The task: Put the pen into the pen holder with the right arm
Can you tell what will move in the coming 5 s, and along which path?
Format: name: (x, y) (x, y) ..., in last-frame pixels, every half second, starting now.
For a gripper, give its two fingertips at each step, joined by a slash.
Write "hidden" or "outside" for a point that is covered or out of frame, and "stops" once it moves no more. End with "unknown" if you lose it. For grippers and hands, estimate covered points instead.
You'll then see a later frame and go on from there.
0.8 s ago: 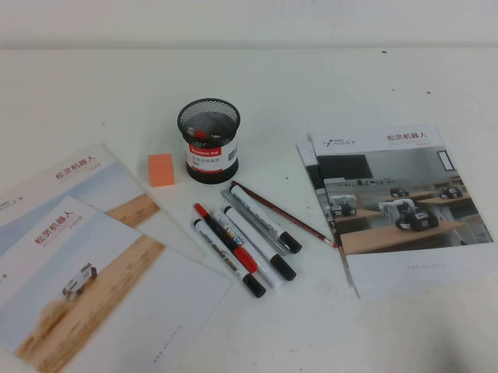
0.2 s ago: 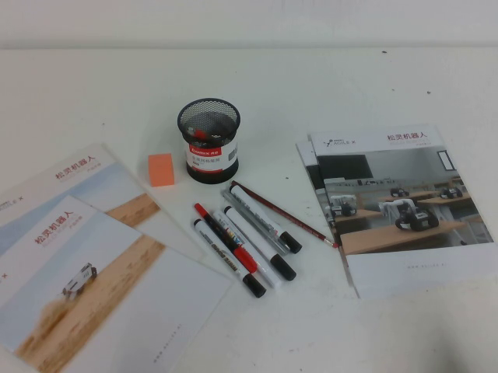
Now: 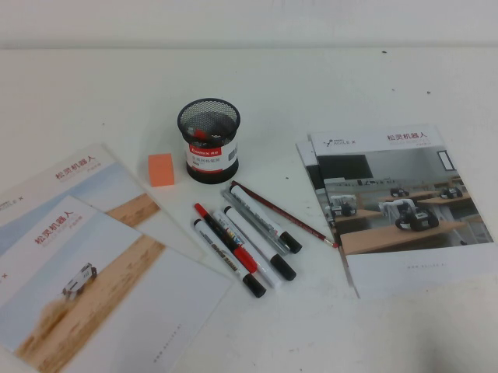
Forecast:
white marker with black cap: (265, 218) (265, 218) (265, 218) (265, 218) (265, 218) (265, 218) (265, 219) (265, 219) (256, 206) (244, 190) (258, 160)
robot's right gripper: outside outside outside outside (418, 208)/(418, 208) (336, 181)/(336, 181) (276, 212)/(291, 200) (262, 233)/(275, 220) (262, 222)/(268, 217) (253, 210)/(259, 205) (240, 194)/(248, 190)

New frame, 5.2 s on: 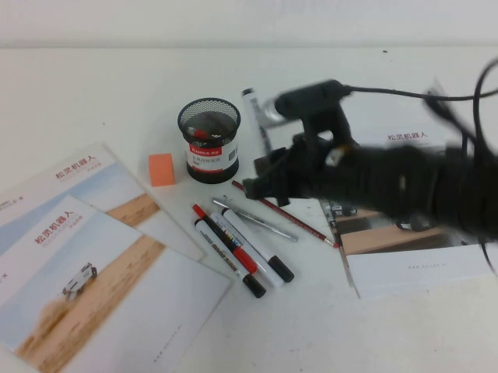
white marker with black cap: (265, 146) (253, 89) (226, 70) (218, 50) (213, 95) (210, 115) stops
robot's right gripper: (256, 165)/(265, 162) (254, 95)/(264, 93) (207, 96)/(215, 90) (209, 65)/(217, 63) (203, 95)/(218, 90) (205, 59)/(213, 56) (289, 116)/(289, 116) (403, 202)/(403, 202) outside outside outside

